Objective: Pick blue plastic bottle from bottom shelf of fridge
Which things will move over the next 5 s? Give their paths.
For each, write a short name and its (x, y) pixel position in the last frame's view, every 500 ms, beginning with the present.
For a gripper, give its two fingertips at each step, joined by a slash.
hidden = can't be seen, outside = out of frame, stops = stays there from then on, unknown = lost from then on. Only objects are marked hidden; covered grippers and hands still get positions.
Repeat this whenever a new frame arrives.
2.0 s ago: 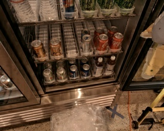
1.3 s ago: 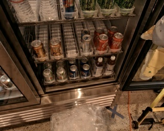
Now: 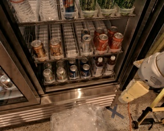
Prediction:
robot gripper with yellow fingers: (120, 100)/(134, 63) (109, 99)/(127, 69) (97, 98)/(117, 75) (90, 94)/(113, 77) (90, 91)/(114, 77) (92, 89)/(117, 76) (95, 82)/(121, 72) (93, 78)/(117, 71) (90, 79)/(113, 72) (92, 76)/(108, 73) (94, 74)/(105, 72)

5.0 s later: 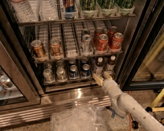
robot gripper with yellow fingers: (94, 74)/(105, 72) (92, 73)/(103, 71) (93, 71)/(102, 69) (92, 69)/(102, 68) (91, 69)/(102, 67) (91, 69)/(103, 67) (90, 69)/(103, 67) (91, 69)/(104, 67) (91, 68)/(104, 66) (92, 67)/(104, 65) (93, 66)/(104, 65)

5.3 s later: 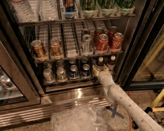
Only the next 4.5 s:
white-capped plastic bottle with blue label: (99, 67) (99, 67) (99, 67) (100, 67) (100, 67) (100, 67) (100, 67) (100, 66) (100, 65) (104, 63)
robot gripper with yellow fingers: (93, 65)/(105, 64) (94, 66)/(105, 65) (94, 66)/(105, 65) (94, 66)/(105, 65) (94, 65)/(105, 65) (94, 65)/(106, 65) (94, 65)/(106, 64) (94, 64)/(106, 64) (94, 64)/(106, 63) (97, 62)/(111, 61)

